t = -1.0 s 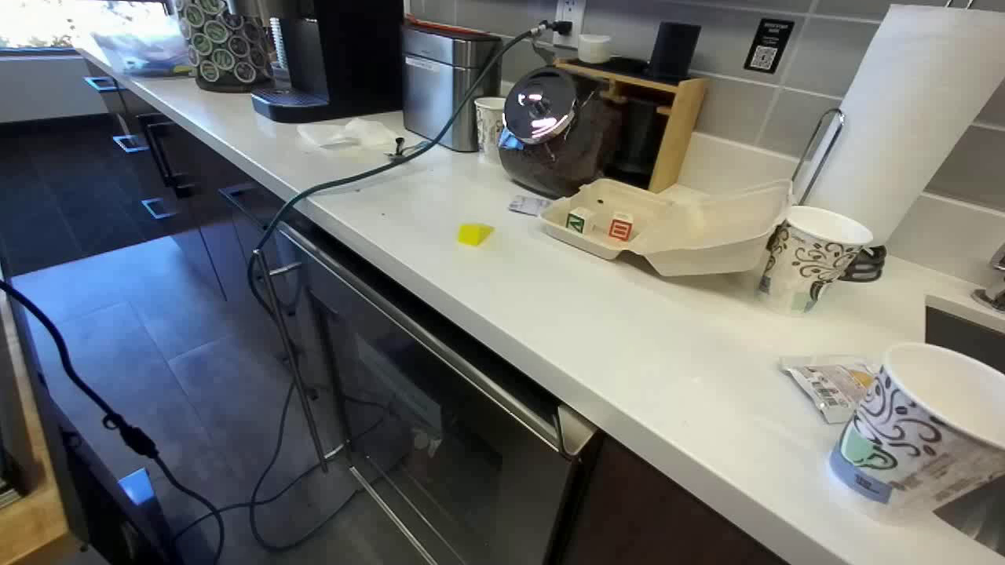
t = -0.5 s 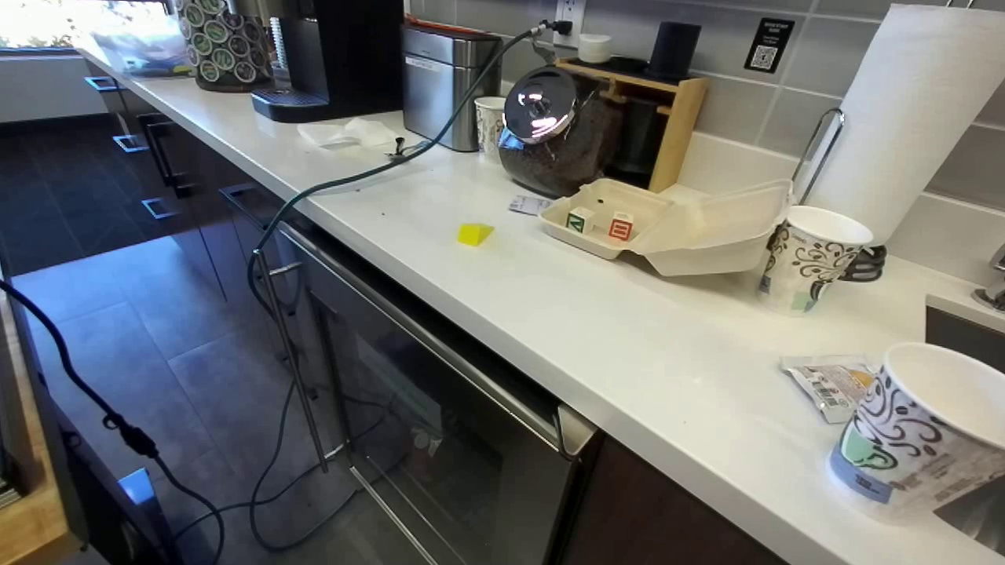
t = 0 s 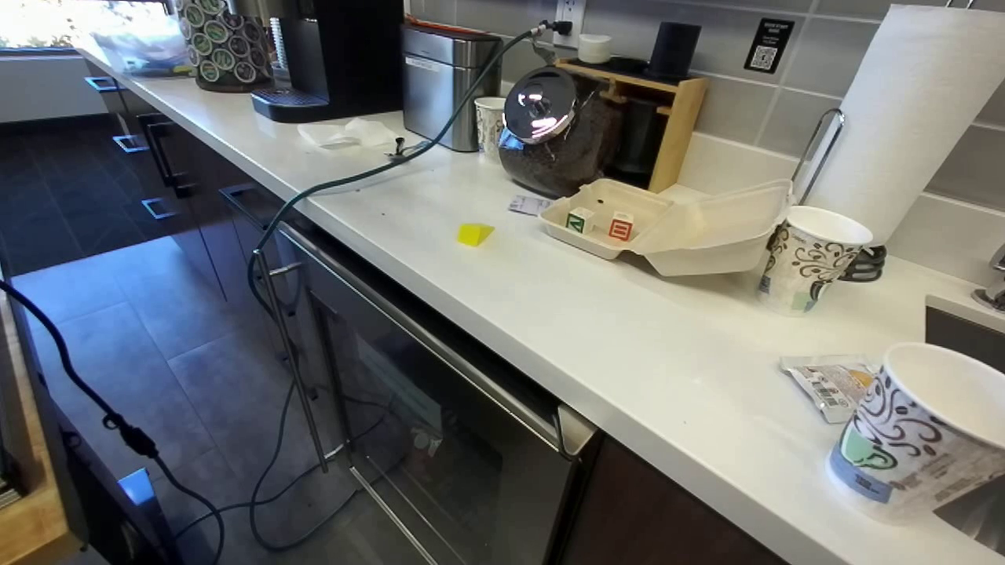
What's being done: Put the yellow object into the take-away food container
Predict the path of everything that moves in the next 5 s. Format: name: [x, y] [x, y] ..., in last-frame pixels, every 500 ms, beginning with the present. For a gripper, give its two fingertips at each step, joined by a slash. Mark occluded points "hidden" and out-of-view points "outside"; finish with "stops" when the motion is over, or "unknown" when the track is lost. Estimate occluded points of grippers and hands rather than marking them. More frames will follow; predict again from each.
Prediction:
yellow wedge block: [474, 234] [474, 234] [474, 234] [474, 234] [474, 234] [484, 210] [497, 177] [509, 145] [516, 106] [536, 120] [596, 171]
gripper: outside [368, 85]/[305, 83] [382, 100]/[319, 92] [448, 175]/[386, 168] [492, 213]/[433, 208] [509, 231]/[458, 227] [495, 241]/[473, 238] [521, 165]/[500, 164] [530, 111]/[509, 108] [550, 126]/[530, 122] [609, 179]/[592, 174]

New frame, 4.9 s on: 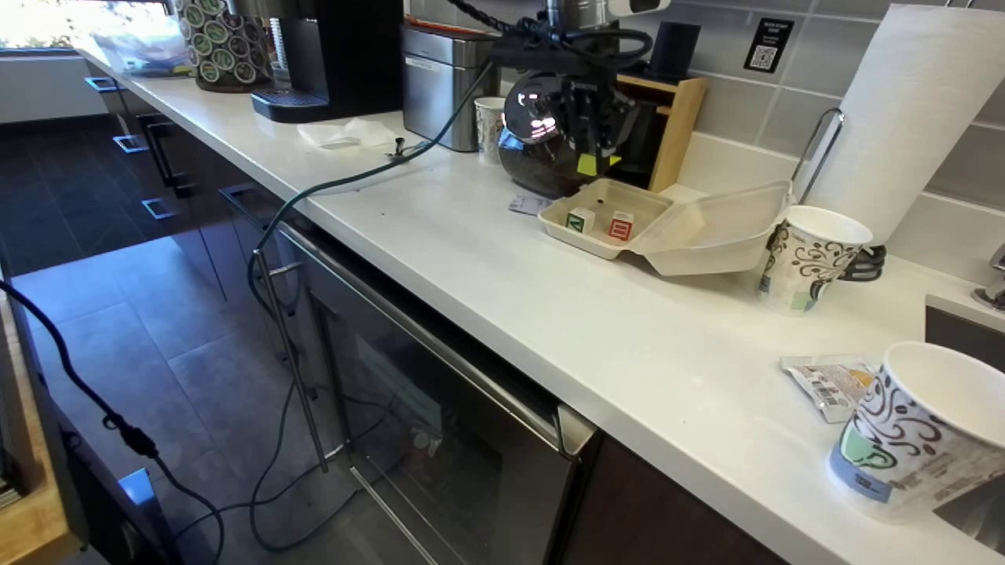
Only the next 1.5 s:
yellow wedge block: [594, 163] [603, 215] [598, 235] [598, 235]
gripper: [603, 171]/[585, 167] [608, 227]/[593, 220] [628, 200]/[598, 184] [634, 140]/[577, 123]

